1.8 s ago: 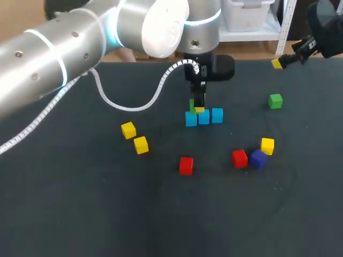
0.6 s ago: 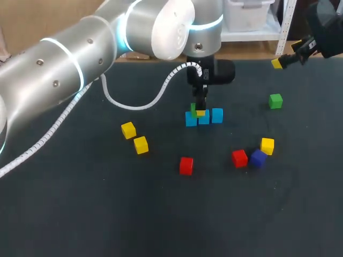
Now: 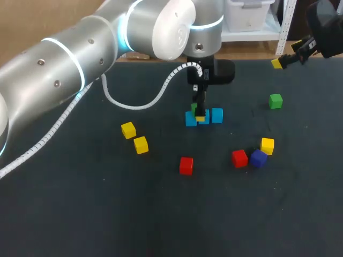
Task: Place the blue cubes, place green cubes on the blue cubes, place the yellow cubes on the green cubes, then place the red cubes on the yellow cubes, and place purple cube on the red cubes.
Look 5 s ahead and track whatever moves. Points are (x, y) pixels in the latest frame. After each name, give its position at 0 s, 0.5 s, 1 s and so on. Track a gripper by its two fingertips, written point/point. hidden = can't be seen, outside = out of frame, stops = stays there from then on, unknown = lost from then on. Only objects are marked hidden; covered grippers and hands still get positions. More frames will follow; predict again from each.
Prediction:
robot's left gripper: (202, 101)/(201, 118) (196, 96)/(197, 116) (195, 98)/(196, 114) (196, 102)/(196, 110) (192, 101)/(193, 108) (191, 104)/(191, 111) (193, 102)/(194, 114) (194, 104)/(195, 111) (196, 103)/(196, 113) (181, 72)/(188, 92) (148, 59)/(161, 77)

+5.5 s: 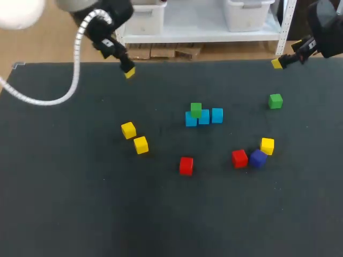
green cube: (275, 101) (275, 101) (275, 101) (275, 101) (275, 101) (275, 101) (275, 101) (275, 101) (275, 101) (276, 99) (261, 97)
robot's left gripper: (106, 57)/(127, 74) (76, 65)/(101, 80) (74, 60)/(100, 74) stops
robot's right gripper: (275, 65)/(293, 50) (275, 65)/(293, 50) (275, 65)/(293, 50) (275, 65)/(293, 50) (275, 70)/(292, 54) (279, 87)/(290, 66) (291, 100)/(287, 77) (285, 107)/(272, 87) (284, 111)/(272, 94) (278, 103)/(275, 97) (266, 89)/(264, 82)

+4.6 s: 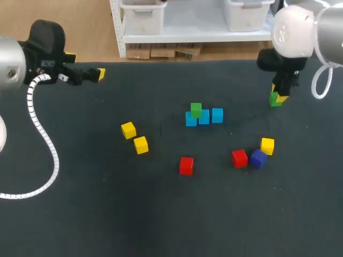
green cube: (276, 99) (258, 96) (239, 94) (225, 96) (217, 102) (214, 106) (213, 108) stops
robot's right gripper: (279, 100)/(276, 94) (261, 87)/(259, 80) (241, 89)/(239, 82) (229, 97)/(227, 90) (219, 105)/(216, 99) (215, 109)/(213, 103) (215, 109)/(213, 103) (215, 111)/(212, 105) (216, 114)/(210, 100) (213, 109)/(211, 103) (213, 110)/(211, 104)

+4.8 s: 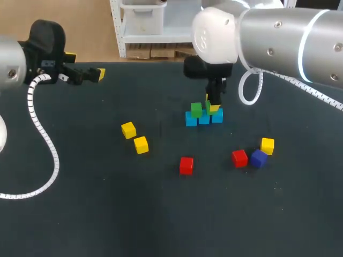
robot's right gripper: (213, 110)/(211, 104) (214, 110)/(211, 104) (213, 112)/(211, 105) (213, 112)/(211, 106) (215, 114)/(210, 103) (215, 117)/(208, 98) (214, 115)/(209, 99) (214, 114)/(210, 99) (218, 112)/(213, 93) (235, 102)/(234, 83) (258, 113)/(258, 94)

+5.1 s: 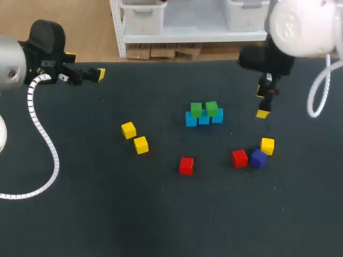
robot's left gripper: (75, 59)/(101, 73) (75, 59)/(101, 73) (75, 59)/(101, 73) (75, 59)/(101, 73) (75, 59)/(101, 73) (75, 59)/(101, 73) (90, 58)/(113, 80) (120, 105)/(142, 128) (131, 122)/(147, 144) (135, 132)/(145, 154) (134, 136)/(144, 156)
robot's right gripper: (261, 116)/(261, 97) (263, 112)/(269, 91) (278, 81)/(294, 64) (290, 66)/(312, 51) stops

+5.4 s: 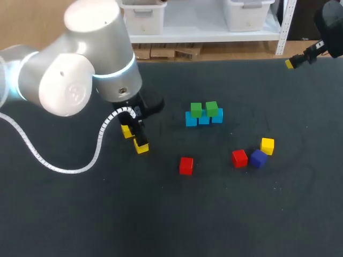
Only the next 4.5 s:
yellow cube: (141, 145) (151, 119) (165, 97) (188, 90) (198, 92) (202, 96) (203, 99) stops
robot's left gripper: (139, 137)/(143, 146) (142, 127)/(144, 135) (166, 85)/(168, 94) (192, 83)/(192, 91) (200, 84)/(201, 91) (203, 90)/(205, 97) (206, 93)/(207, 100) (205, 95)/(207, 102) (205, 93)/(206, 100) (204, 91)/(207, 105)

